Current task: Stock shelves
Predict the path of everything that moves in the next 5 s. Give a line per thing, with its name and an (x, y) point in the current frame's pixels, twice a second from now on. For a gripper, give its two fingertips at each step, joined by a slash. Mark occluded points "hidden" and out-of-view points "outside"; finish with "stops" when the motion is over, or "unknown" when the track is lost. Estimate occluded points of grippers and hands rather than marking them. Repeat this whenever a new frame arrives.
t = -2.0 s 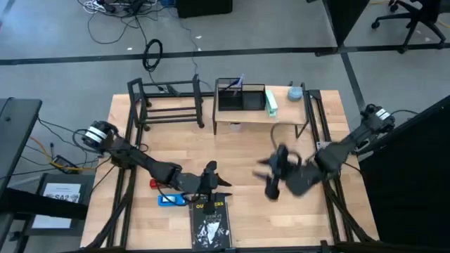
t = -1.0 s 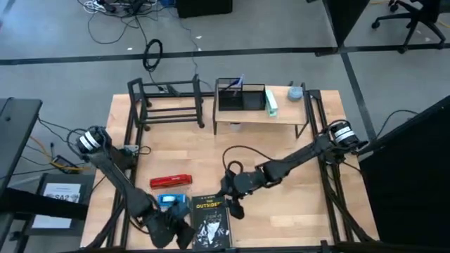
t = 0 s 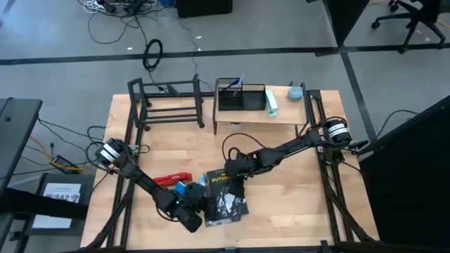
Yellowstone book: (220, 199) (218, 197) (218, 197) (217, 197) (217, 197) (217, 197) (215, 196) (213, 194) (210, 193) (213, 195) (215, 197)
blue tape dispenser: (176, 194) (174, 193) (174, 193) (174, 194) (174, 196) (169, 199) stops
left gripper: (207, 200)/(206, 206) (210, 196)/(208, 202) (213, 195)/(212, 200) (211, 191)/(210, 198) (209, 191)/(208, 198) (211, 191)/(209, 196) (212, 190)/(210, 196) (213, 190)/(211, 195) (214, 190)/(212, 195) (219, 190)/(217, 195) (223, 191)/(221, 196)
right gripper: (226, 176)/(228, 186) (239, 179)/(240, 190) (237, 186)/(238, 195) (236, 187)/(238, 195) (236, 187)/(238, 195) (236, 187)/(238, 195) (237, 187)/(238, 195) (238, 187)/(239, 195) (239, 187)/(240, 195) (242, 187)/(243, 196) (244, 188)/(246, 196)

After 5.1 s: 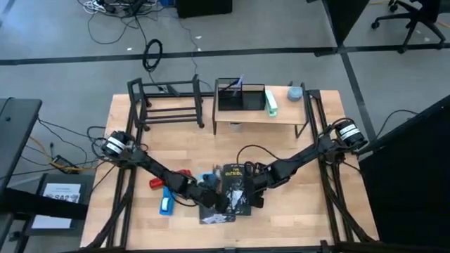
black The Outsiders book: (236, 190) (241, 190) (246, 188) (243, 188) (232, 166) (209, 122) (195, 104) (181, 86) (180, 82) (186, 86) (192, 88)
left gripper: (224, 191)/(222, 196) (231, 191)/(229, 196) (238, 190)/(238, 195) (236, 193)/(238, 197) (222, 179)/(226, 181) (194, 143)/(198, 145) (186, 121)/(191, 123) (178, 100)/(183, 100) (179, 94)/(184, 94) (185, 97)/(190, 97) (191, 100)/(196, 100)
right gripper: (245, 188)/(246, 196) (247, 188)/(247, 197) (250, 188)/(251, 197) (251, 188)/(252, 197) (261, 190)/(262, 199) (262, 192)/(263, 200) stops

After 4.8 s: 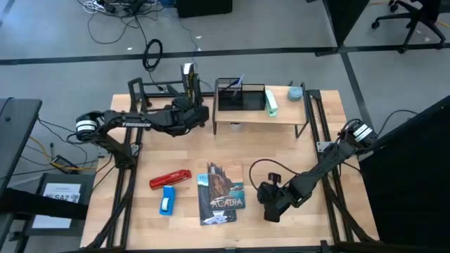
left gripper: (189, 100)/(194, 100) (194, 100)/(199, 99) (190, 100)/(202, 99) (183, 105)/(197, 107) (173, 116)/(186, 117) (164, 121)/(174, 122) (157, 118)/(166, 118) (154, 114)/(161, 114) (170, 109)/(177, 110) (188, 91)/(191, 94) (194, 87)/(196, 90)

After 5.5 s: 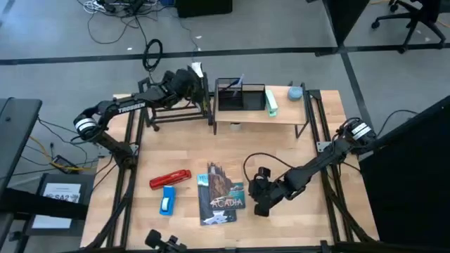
Acadia book: (226, 188) (226, 188) (226, 188) (226, 188) (226, 188) (226, 188) (227, 189) (233, 191) (237, 190) (237, 189) (241, 190)
Yellowstone book: (216, 199) (216, 199) (216, 199) (216, 199) (216, 199) (216, 199) (216, 199) (223, 199) (225, 197) stops
left gripper: (197, 86)/(199, 90) (197, 86)/(200, 89) (195, 82)/(197, 86) (201, 97)/(203, 104) (212, 128)/(212, 137) (223, 184)/(219, 193) (215, 189)/(212, 195) (220, 191)/(217, 197) (223, 191)/(221, 197) (226, 191)/(224, 196) (231, 191)/(229, 196)
right gripper: (250, 188)/(251, 197) (247, 187)/(247, 196) (246, 188)/(245, 198) (247, 194)/(245, 203) (248, 199)/(246, 208) (250, 193)/(247, 205) (249, 195)/(247, 206) (248, 189)/(248, 200) (251, 185)/(252, 195) (250, 187)/(250, 196) (254, 188)/(255, 198)

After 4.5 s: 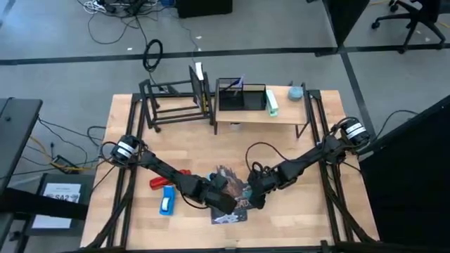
Acadia book: (237, 189) (241, 190) (245, 187) (248, 182) (241, 168) (211, 120) (181, 72) (185, 78) (189, 84) (194, 88) (198, 89)
left gripper: (226, 191)/(224, 196) (231, 191)/(229, 196) (238, 190)/(237, 195) (243, 188)/(244, 193) (234, 177)/(237, 181) (208, 136)/(211, 138) (181, 94)/(186, 94) (186, 97)/(190, 97) (190, 100)/(194, 99) (195, 102)/(199, 101) (195, 102)/(203, 102)
right gripper: (250, 187)/(250, 196) (254, 188)/(255, 198) (255, 189)/(255, 198) (255, 188)/(256, 198) (262, 184)/(262, 194) (262, 185)/(263, 196) (262, 187)/(263, 197) stops

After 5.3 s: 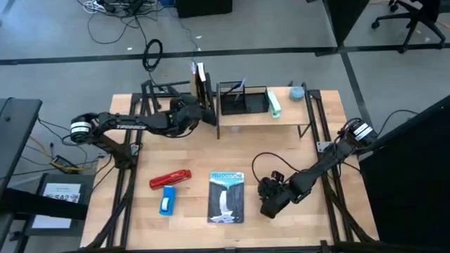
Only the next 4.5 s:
left gripper: (192, 101)/(205, 103) (193, 98)/(204, 108) (207, 136)/(211, 142) (209, 189)/(206, 199) (215, 194)/(211, 202) (214, 194)/(210, 201) (212, 193)/(208, 199) (211, 194)/(208, 199) (214, 196)/(211, 202) (214, 197)/(211, 203)
right gripper: (259, 188)/(261, 198) (259, 188)/(261, 198) (258, 188)/(259, 199) (246, 188)/(245, 200) (243, 191)/(242, 201) (242, 192)/(242, 202) (243, 193)/(242, 203) (244, 193)/(244, 204) (245, 193)/(246, 203) (247, 193)/(247, 204)

